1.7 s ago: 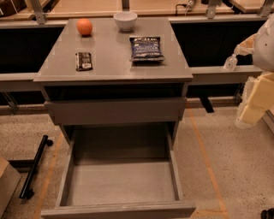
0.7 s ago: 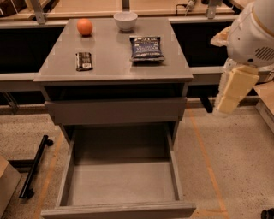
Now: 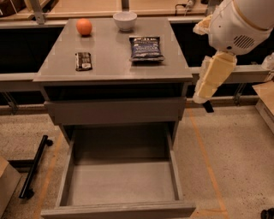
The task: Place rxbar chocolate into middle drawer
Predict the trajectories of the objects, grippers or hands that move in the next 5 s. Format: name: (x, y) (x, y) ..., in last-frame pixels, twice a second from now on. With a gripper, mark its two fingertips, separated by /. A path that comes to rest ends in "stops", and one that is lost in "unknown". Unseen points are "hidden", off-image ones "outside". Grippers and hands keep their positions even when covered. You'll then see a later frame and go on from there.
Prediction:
robot gripper with yellow fingers: (199, 101)/(197, 95) (191, 104)/(190, 97) (171, 94)/(170, 88) (149, 81)/(148, 75) (136, 73)/(134, 68) (134, 75)/(133, 70) (122, 75)/(122, 70) (112, 74)/(111, 69) (106, 71)/(105, 66) (101, 69)/(100, 64) (94, 70)/(94, 64)

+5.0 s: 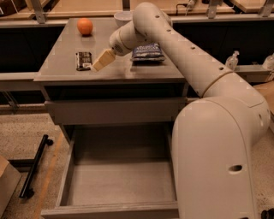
black rxbar chocolate bar: (84, 61) (84, 61) (84, 61) (83, 62) (83, 62) (84, 64) (85, 64) (89, 63) (101, 60) (112, 64) (125, 75)
robot gripper with yellow fingers: (94, 70)/(94, 64) (84, 70)/(85, 64) (74, 71)/(76, 63) (68, 74)/(73, 63) (66, 74)/(72, 61) (66, 69)/(73, 58) (68, 65)/(71, 59) (74, 62)/(74, 59) (87, 56)/(86, 53) (98, 59)/(97, 55) (109, 69)/(108, 66)

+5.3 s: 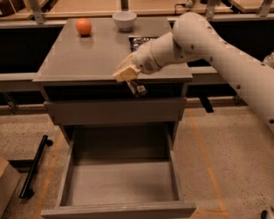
black rxbar chocolate bar: (134, 85) (147, 100) (147, 101) (151, 117) (156, 137) (159, 146) (155, 152) (152, 164) (149, 176) (150, 185) (150, 188)
robot gripper with yellow fingers: (116, 79)/(115, 75) (130, 91)/(129, 88) (131, 91)/(130, 87) (136, 107)/(135, 103) (143, 126)/(141, 122) (146, 134)/(145, 131) (143, 141)/(141, 137) (141, 153)/(140, 150) (140, 166)/(139, 163) (143, 175)/(141, 172) (143, 177)/(141, 174)

